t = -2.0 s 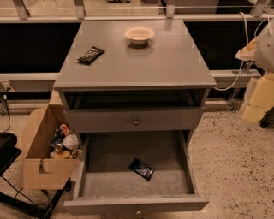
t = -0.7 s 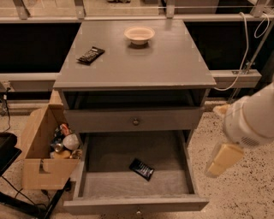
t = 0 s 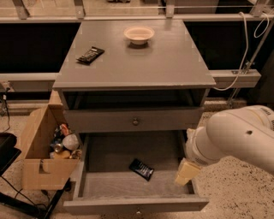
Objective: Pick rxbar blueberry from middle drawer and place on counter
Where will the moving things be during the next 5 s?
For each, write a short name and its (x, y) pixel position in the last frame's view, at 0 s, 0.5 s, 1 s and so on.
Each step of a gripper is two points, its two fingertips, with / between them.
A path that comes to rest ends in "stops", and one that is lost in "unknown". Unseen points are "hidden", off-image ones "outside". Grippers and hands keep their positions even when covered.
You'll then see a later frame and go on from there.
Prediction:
robot gripper with tan fingers: (178, 184)/(188, 132) (167, 176)/(179, 129) (163, 176)/(171, 136) (157, 176)/(161, 144) (152, 176)/(155, 150) (149, 177)/(153, 152) (145, 179)/(152, 154) (139, 182)/(148, 156) (134, 182)/(142, 157) (134, 178)/(140, 158) (138, 171)/(142, 164)

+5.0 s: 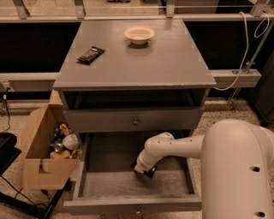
blue rxbar blueberry bar: (144, 168) (144, 168) (144, 169) (143, 169) (143, 170) (148, 158) (157, 133) (163, 101) (164, 73) (154, 63) (152, 59)
robot gripper with tan fingers: (138, 171)/(142, 164) (138, 172)/(142, 165) (137, 172)/(142, 165) (137, 172)/(142, 165) (137, 172)/(141, 166) (140, 160)/(144, 153) (147, 134)/(152, 127) (152, 101)/(157, 94) (154, 71)/(159, 65) (145, 61)/(150, 56) (143, 58)/(148, 52)

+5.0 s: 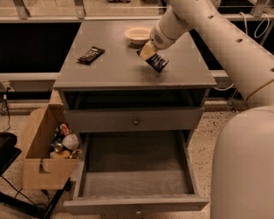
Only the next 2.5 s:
blue rxbar blueberry bar: (152, 59) (150, 63) (146, 69) stops
robot gripper with tan fingers: (143, 58)/(148, 52) (140, 60)/(146, 52) (136, 64)/(146, 48) (134, 66)/(147, 45) (137, 57)/(153, 35) (127, 57)/(146, 35)

